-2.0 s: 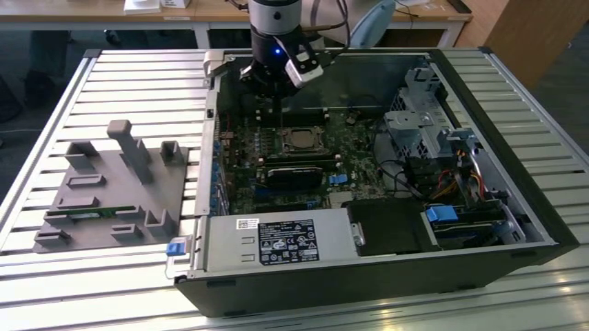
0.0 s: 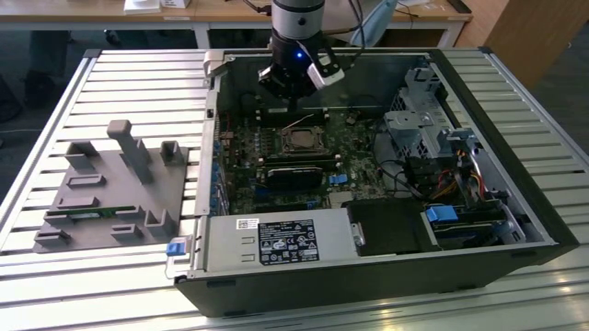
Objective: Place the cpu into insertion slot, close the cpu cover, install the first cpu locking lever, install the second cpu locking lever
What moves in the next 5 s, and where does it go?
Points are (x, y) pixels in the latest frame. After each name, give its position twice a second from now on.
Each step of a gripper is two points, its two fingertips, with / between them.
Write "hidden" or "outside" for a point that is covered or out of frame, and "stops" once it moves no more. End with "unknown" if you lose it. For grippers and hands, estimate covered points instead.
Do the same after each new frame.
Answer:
gripper: (292, 114)/(291, 114) (293, 116)/(292, 116) (296, 116)/(295, 116) (297, 118)/(297, 118) (298, 119)/(298, 119) (299, 119)/(299, 119) (301, 120)/(300, 120) (301, 120)/(301, 120) (303, 120)/(303, 120) stops

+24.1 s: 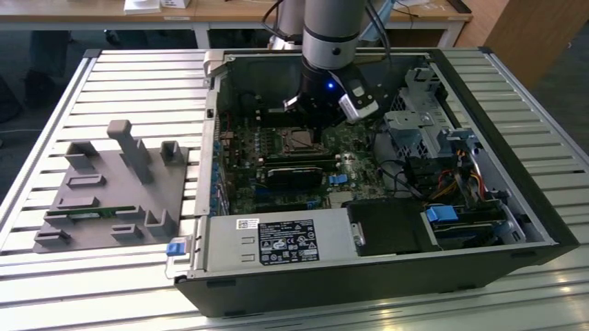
gripper: (315, 145)/(315, 145) (315, 146)/(315, 146) (314, 149)/(314, 149) (310, 151)/(310, 151) (299, 151)/(299, 151) (296, 152)/(295, 152) (295, 152)/(295, 152) (293, 153)/(292, 153) (292, 155)/(292, 155) (290, 155)/(290, 155) (287, 155)/(287, 155)

